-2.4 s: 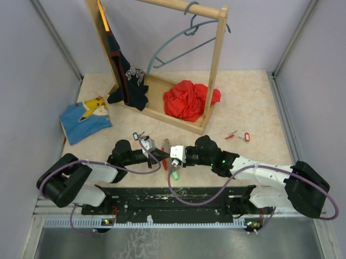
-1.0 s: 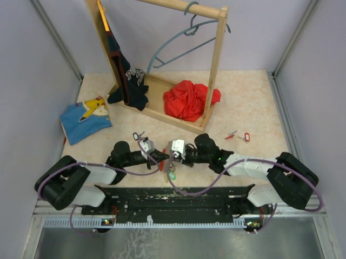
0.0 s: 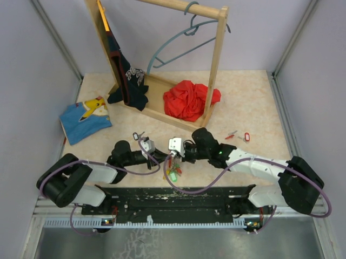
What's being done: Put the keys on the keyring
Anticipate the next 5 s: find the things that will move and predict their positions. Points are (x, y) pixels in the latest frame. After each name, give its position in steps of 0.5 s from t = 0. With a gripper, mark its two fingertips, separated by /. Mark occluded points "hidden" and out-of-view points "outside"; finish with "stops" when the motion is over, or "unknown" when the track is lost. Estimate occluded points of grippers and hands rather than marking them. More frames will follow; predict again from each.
robot's right gripper: (176, 156)/(176, 156) (174, 157)/(174, 156) (176, 156)/(176, 156) (179, 160)/(179, 156) (173, 159)/(175, 153) (174, 159)/(174, 156) (172, 155)/(172, 155) (175, 155)/(175, 155) (172, 158)/(172, 158) (172, 157)/(172, 157) (184, 153)/(187, 149)

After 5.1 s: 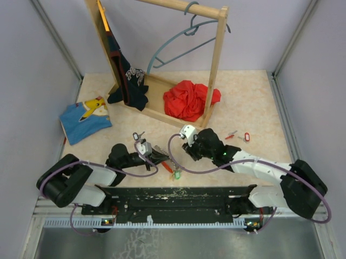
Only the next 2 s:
grey and red keyring with tagged keys: (169, 162) (176, 160) stops
robot's left gripper: (169, 158)/(169, 158) (178, 150)/(178, 151) (159, 133)/(170, 146) (125, 132)/(139, 136) (115, 136)/(131, 139)
robot's right gripper: (186, 151)/(190, 146) (196, 146)/(212, 137) (206, 141)/(225, 137) (213, 140)/(231, 139) (215, 141)/(233, 141)

